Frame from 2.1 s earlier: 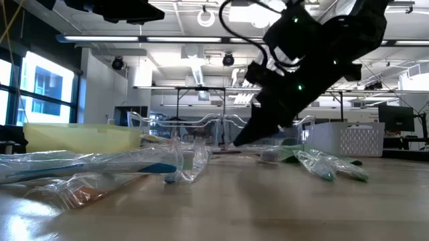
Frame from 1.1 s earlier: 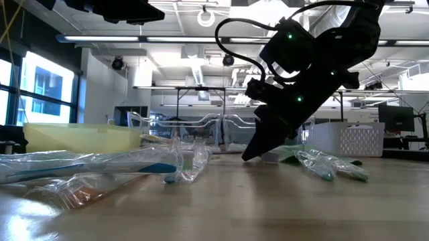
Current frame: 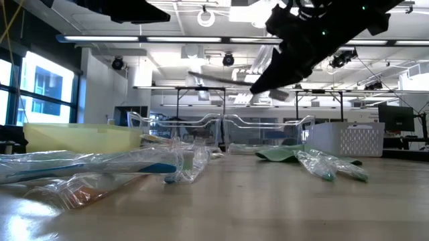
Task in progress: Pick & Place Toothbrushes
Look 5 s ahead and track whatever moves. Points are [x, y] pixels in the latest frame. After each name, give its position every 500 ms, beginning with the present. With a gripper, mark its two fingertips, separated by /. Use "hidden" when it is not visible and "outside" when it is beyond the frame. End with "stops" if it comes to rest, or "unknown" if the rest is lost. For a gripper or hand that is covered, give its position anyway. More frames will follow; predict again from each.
gray cleaning brush: [241, 84] [235, 63] [230, 48] [229, 45] [229, 42] [226, 30] [225, 8] [225, 3] [241, 8] [263, 12] [298, 58]
robot's left gripper: [170, 19]/[167, 18] [175, 25]/[173, 23] [177, 18]/[176, 16] [184, 29]/[182, 28] [188, 24]/[187, 23] [200, 31]/[201, 24] [207, 9]/outside outside outside outside outside
robot's right gripper: [253, 90]/[254, 90] [245, 70]/[245, 70] [239, 55]/[240, 55] [240, 53]/[240, 53] [238, 50]/[238, 50] [235, 41]/[236, 41] [234, 18]/[234, 18] [235, 12]/[235, 12] [246, 20]/[246, 20] [282, 15]/[282, 15] [303, 67]/[303, 67]

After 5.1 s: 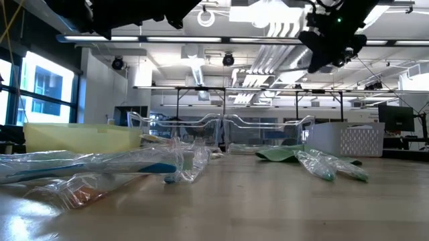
gray cleaning brush: [306, 69] [329, 93] [349, 114] [353, 126] stops
robot's left gripper: outside [205, 0]/outside [205, 3]/outside [205, 5]/outside [205, 5]/outside [205, 5]/outside [206, 6]/[199, 0] [196, 20]/[194, 18] [188, 34]/[187, 35] [177, 35]/[177, 35] [158, 58]/[158, 58]
robot's right gripper: [311, 71]/[312, 71] [346, 97]/[346, 97] [354, 115]/[355, 115] [351, 118]/[358, 115] [327, 104]/[332, 103] [291, 88]/[291, 88] [261, 64]/[261, 64] [251, 63]/[251, 63] [240, 53]/[240, 54] [251, 16]/[251, 16] outside

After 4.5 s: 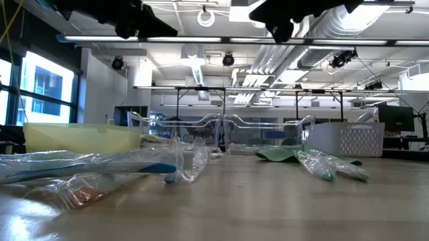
robot's left gripper: [177, 35]/[177, 35] [158, 58]/[158, 58] [155, 53]/[155, 53] [155, 53]/[155, 53] [154, 55]/[154, 55] [154, 56]/[154, 56] [154, 59]/[154, 59] [151, 69]/[151, 69] [148, 76]/[148, 76] [144, 84]/[144, 85] [145, 84]/[144, 84]
robot's right gripper: [251, 16]/[251, 16] outside outside [278, 21]/[278, 22] [281, 46]/[281, 46] [281, 30]/[281, 30] [284, 45]/[284, 45] [299, 92]/[299, 92] [319, 124]/[319, 124] [310, 123]/[323, 126] [315, 142]/[325, 143]

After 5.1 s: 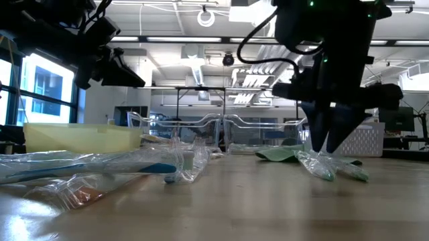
green toothbrush in clear wrapper: [340, 165] [349, 163] [358, 160] [360, 148] [332, 101] [284, 87] [278, 102] [271, 119] [262, 139] [258, 148] [258, 148]
robot's right gripper: [317, 149]/[328, 149] [315, 157]/[325, 157] [325, 160]/[325, 160] [317, 135]/[317, 135] [298, 87]/[298, 87] [264, 61]/[264, 61] [267, 72]/[267, 72] [257, 107]/[257, 107] [258, 115]/[258, 114] [256, 99]/[259, 96] [233, 75]/[237, 77]

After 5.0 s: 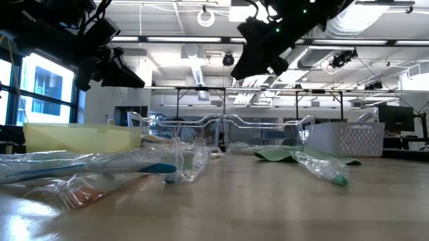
green toothbrush in clear wrapper: [322, 168] [322, 168] [322, 168] [322, 168] [322, 168] [322, 168] [322, 168] [321, 168] [321, 169] [319, 159] [314, 136]
robot's left gripper: [144, 85]/[144, 85] [144, 85]/[144, 85] [144, 87]/[143, 87] [141, 90]/[141, 90] stops
robot's right gripper: [233, 75]/[237, 77] [228, 66]/[231, 70] [228, 59]/[232, 64] [247, 63]/[252, 70] [252, 68]/[252, 68] [268, 97]/[268, 97] [284, 129]/[294, 132] [295, 137]/[308, 141] [299, 161]/[313, 163] [306, 164]/[312, 164] [312, 166]/[312, 166]

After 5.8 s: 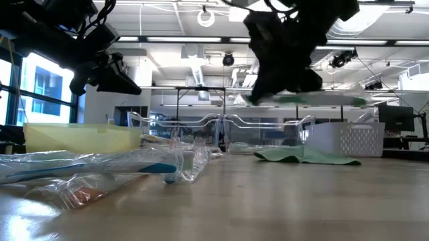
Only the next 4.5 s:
green toothbrush in clear wrapper: [305, 99] [269, 80] [269, 97] [268, 114] [266, 127] [262, 135] [258, 142] stops
robot's right gripper: [255, 101]/[255, 101] [247, 62]/[248, 62] [251, 67]/[252, 67] [245, 90]/[245, 90] [248, 116]/[249, 115] [245, 116]/[247, 112] [244, 93]/[246, 91] [231, 69]/[231, 70] [225, 54]/[225, 54] [215, 28]/[215, 28]

